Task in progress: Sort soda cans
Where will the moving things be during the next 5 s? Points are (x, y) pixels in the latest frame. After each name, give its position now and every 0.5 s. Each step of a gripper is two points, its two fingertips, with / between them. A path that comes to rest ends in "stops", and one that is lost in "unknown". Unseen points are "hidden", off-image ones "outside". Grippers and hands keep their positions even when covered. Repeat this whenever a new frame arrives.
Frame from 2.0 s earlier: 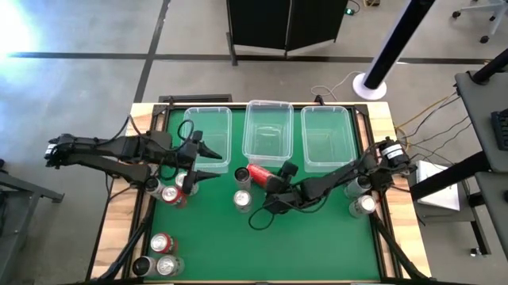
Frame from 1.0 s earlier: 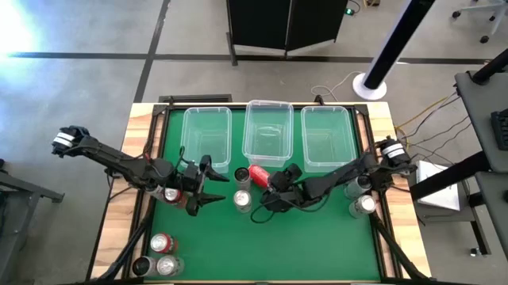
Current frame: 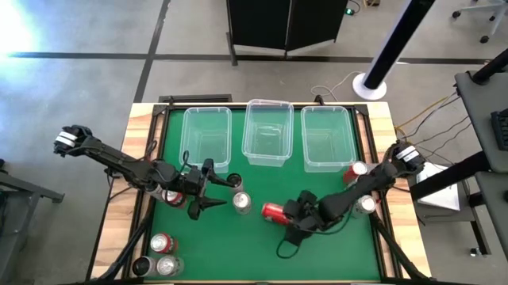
red soda can: (278, 214) (289, 212) (290, 208) hidden hidden (299, 203) (298, 203) (301, 201) (303, 199) stops
left gripper: (235, 185)/(228, 202) (225, 191)/(218, 210) (226, 193)/(219, 212) (228, 190)/(222, 209) (229, 190)/(225, 209) stops
right gripper: (279, 222)/(285, 207) (291, 222)/(298, 204) (287, 217)/(294, 199) (288, 214)/(294, 196) (290, 213)/(296, 193) (291, 211)/(297, 190) (289, 209)/(294, 189) (287, 210)/(288, 190) (294, 210)/(291, 191) (298, 210)/(291, 193) (301, 210)/(293, 195)

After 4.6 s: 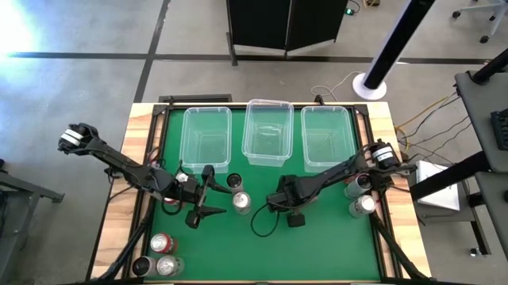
red soda can: (303, 198) (306, 199) (309, 201) hidden (284, 219) (286, 220) (285, 211) (283, 209) (284, 210) (284, 211) (295, 185)
left gripper: (231, 192)/(226, 211) (231, 192)/(226, 211) (231, 193)/(226, 212) (234, 200)/(231, 221) (259, 207)/(255, 228) (282, 205)/(279, 229) (291, 200)/(286, 225) (291, 197)/(289, 222) (291, 198)/(288, 222) (291, 199)/(288, 222) (283, 185)/(282, 207)
right gripper: (298, 210)/(291, 193) (302, 210)/(294, 195) (304, 212)/(297, 197) (291, 218)/(287, 200) (275, 231)/(274, 208) (274, 231)/(276, 208) (274, 221)/(278, 198) (275, 219)/(280, 195) (276, 219)/(280, 198) (277, 219)/(280, 200) (291, 194)/(294, 175)

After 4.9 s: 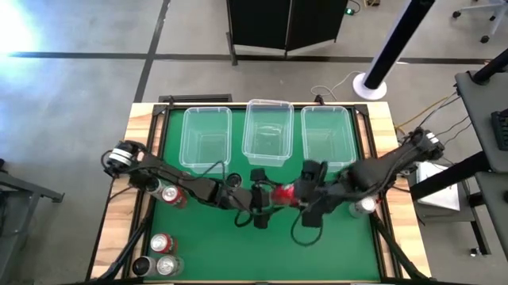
red soda can: (288, 195) (321, 145) (328, 135) (321, 144) (319, 150) stops
left gripper: (287, 185)/(286, 207) (268, 182)/(269, 205) (259, 185)/(257, 209) (258, 188)/(256, 211) (257, 189)/(255, 212) (254, 190)/(251, 214) (251, 192)/(248, 215) stops
right gripper: (284, 203)/(287, 185) (318, 154)/(322, 136) (324, 143)/(329, 126) (319, 151)/(323, 135) (320, 156)/(323, 141) (334, 157)/(337, 140) (348, 158)/(351, 139) (347, 164)/(351, 145) (346, 171)/(351, 150) (345, 176)/(351, 155) (346, 179)/(352, 161)

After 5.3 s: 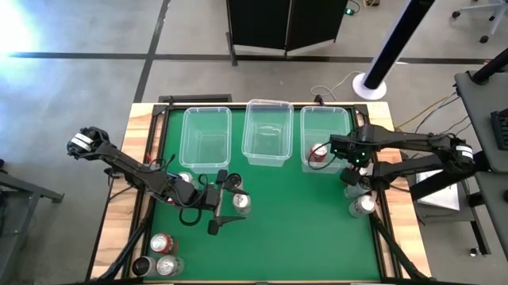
red soda can: (354, 174) (350, 178) (346, 184) (340, 199) (335, 173) (331, 147) (328, 132) (325, 134) (323, 136) hidden (323, 135)
silver can with dark top: (357, 188) (357, 192) (357, 196) (360, 202) stops
silver soda can: (362, 207) (363, 209) (365, 213) (367, 219) stops
left gripper: (249, 194)/(246, 218) (249, 194)/(246, 218) (249, 194)/(246, 218) (249, 194)/(246, 218) (249, 194)/(246, 218) (249, 194)/(246, 218) (249, 194)/(246, 217) (248, 193)/(246, 216) (237, 191)/(235, 213) (195, 186)/(189, 206) (179, 188)/(175, 207)
right gripper: (347, 181)/(352, 164) (345, 186)/(351, 169) (342, 192)/(348, 177) (337, 207)/(342, 192) (332, 180)/(338, 165) (327, 154)/(334, 139) (324, 139)/(330, 123) (321, 141)/(329, 125) (317, 144)/(325, 127) (306, 161)/(308, 138) (289, 196)/(288, 172)

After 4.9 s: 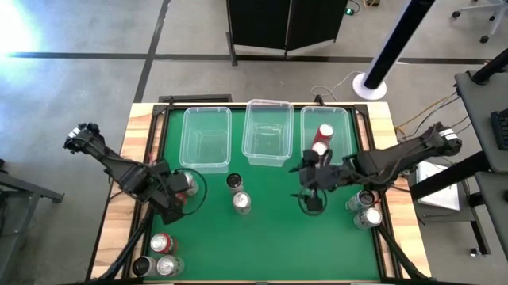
red soda can: (175, 196) (175, 196) (178, 198) (187, 202) (195, 207) hidden hidden hidden hidden (273, 234) hidden
left gripper: (179, 188)/(175, 207) (180, 188)/(174, 207) (183, 190)/(176, 208) (191, 195)/(184, 211) (199, 199)/(192, 215) (223, 217)/(217, 232) (248, 228)/(242, 243) (267, 229)/(261, 244) (271, 224)/(264, 242) (269, 221)/(259, 244) (262, 220)/(252, 247)
right gripper: (290, 195)/(289, 171) (286, 201)/(286, 177) (283, 205)/(284, 182) (282, 206)/(282, 183) (280, 207)/(280, 184) (283, 214)/(283, 190) (287, 234)/(285, 209) (291, 249)/(285, 225) (285, 248)/(279, 224) (274, 244)/(270, 222) (274, 241)/(271, 224)

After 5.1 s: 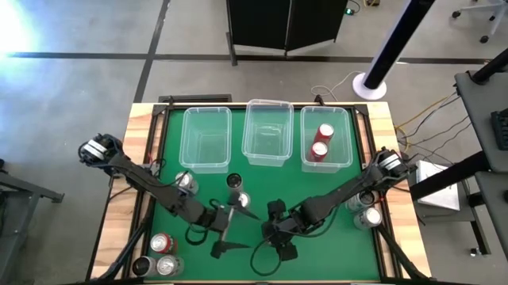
red soda can: hidden (298, 148) (311, 132) (317, 119) (315, 123) (313, 131) (313, 134) stops
left gripper: (260, 220)/(251, 247) (247, 205)/(241, 234) (244, 200)/(239, 230) (245, 198)/(241, 228) (246, 196)/(242, 226) (246, 196)/(242, 226) (232, 185)/(232, 213) (215, 185)/(216, 210) (200, 205)/(196, 227) (185, 225)/(176, 244) (175, 237)/(164, 254)
right gripper: (274, 241)/(271, 225) (287, 189)/(289, 172) (306, 141)/(312, 124) (312, 127)/(319, 112) (311, 130)/(319, 115) (310, 138)/(317, 124) (305, 138)/(313, 120) (299, 147)/(306, 127) (293, 174)/(297, 154) (288, 201)/(288, 180) (284, 218)/(283, 196)

